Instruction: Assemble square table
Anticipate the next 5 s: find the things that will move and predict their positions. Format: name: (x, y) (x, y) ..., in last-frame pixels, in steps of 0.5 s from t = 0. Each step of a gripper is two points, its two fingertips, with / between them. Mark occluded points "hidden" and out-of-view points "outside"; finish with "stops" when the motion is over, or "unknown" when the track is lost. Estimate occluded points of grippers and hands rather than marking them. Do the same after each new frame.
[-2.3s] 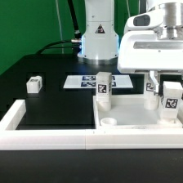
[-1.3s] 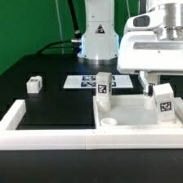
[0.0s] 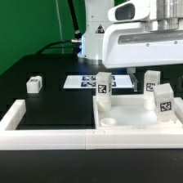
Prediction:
white square tabletop: (138, 115) (138, 115) (137, 115) (143, 115) (148, 116) stops
white table leg: (165, 105) (165, 105) (164, 105) (168, 104) (175, 105) (178, 105) stops
white table leg: (104, 89) (104, 89) (104, 89) (109, 89) (114, 89) stops
white table leg: (152, 87) (152, 87) (152, 87) (158, 88) (163, 89) stops
gripper: (143, 90)/(180, 88) (149, 94)/outside (157, 94)/(174, 94) (161, 93)/(175, 97) (177, 94)/outside outside (168, 90)/outside (166, 93)/outside (171, 96)/outside (175, 97)/outside (181, 99)/outside

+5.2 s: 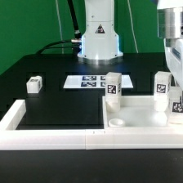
gripper: (181, 99)/outside (167, 97)/outside (160, 100)/outside (167, 100)/outside (174, 99)/outside (177, 100)/(181, 104) (166, 99)/outside (163, 102)/outside (170, 102)/outside (172, 101)/outside (173, 102)/(181, 106)

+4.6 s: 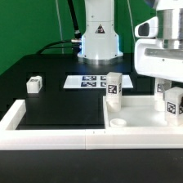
gripper: (172, 102)/outside (174, 102)/(181, 106) (157, 103)/outside (164, 102)/outside (167, 101)/outside (169, 101)/outside (170, 98)/(177, 104) (170, 96)/outside (165, 99)/outside (161, 105)/outside (168, 105)/outside

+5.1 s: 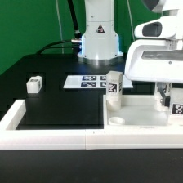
white square tabletop: (148, 115) (143, 112) (143, 114) stops
white table leg: (178, 108) (170, 108) stops
white table leg: (114, 88) (114, 84) (112, 87) stops
gripper: (170, 105)/outside (162, 105)/(178, 107) (157, 104)/(177, 108) (138, 64)/(175, 65) (138, 70)/(175, 72) (100, 56)/(134, 55) (95, 58)/(128, 57) (34, 69)/(61, 68) (40, 72)/(67, 69) (20, 81)/(45, 79) (20, 82)/(44, 80)

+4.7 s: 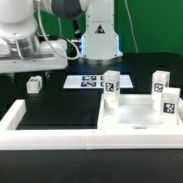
white table leg: (35, 84) (35, 84) (35, 84) (35, 84) (37, 84) (39, 82) (43, 58) (47, 58) (73, 37) (73, 43) (93, 61)
gripper: (17, 81)/(42, 79) (15, 85)/(39, 83) (16, 85)/(39, 83) (26, 84)/(48, 83) (32, 84)/(42, 83) (32, 83)/(42, 83) (42, 57)/(53, 57) (42, 59)/(53, 58) (67, 38)/(81, 37) (61, 39)/(76, 39) (89, 62)/(105, 63)

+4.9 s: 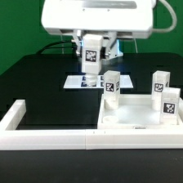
white table leg: (170, 108) (170, 108) (170, 108) (170, 108) (170, 108) (170, 108) (171, 107) (171, 105) stops
white table leg: (160, 88) (160, 88) (160, 88) (160, 88) (160, 88) (160, 88) (161, 87) (158, 87) (156, 86) stops
white table leg: (92, 59) (98, 68) (105, 76) (115, 83) (111, 93) (109, 97) (112, 101) (111, 103) (110, 104) stops
gripper: (85, 56)/(101, 57) (89, 63)/(104, 64) (91, 73)/(106, 74) (110, 81)/(125, 81) (102, 87)/(118, 87) (100, 96)/(115, 96) (105, 97)/(119, 97) (107, 101)/(122, 101) (98, 101)/(131, 102) (98, 102)/(131, 102) (94, 95)/(129, 93)

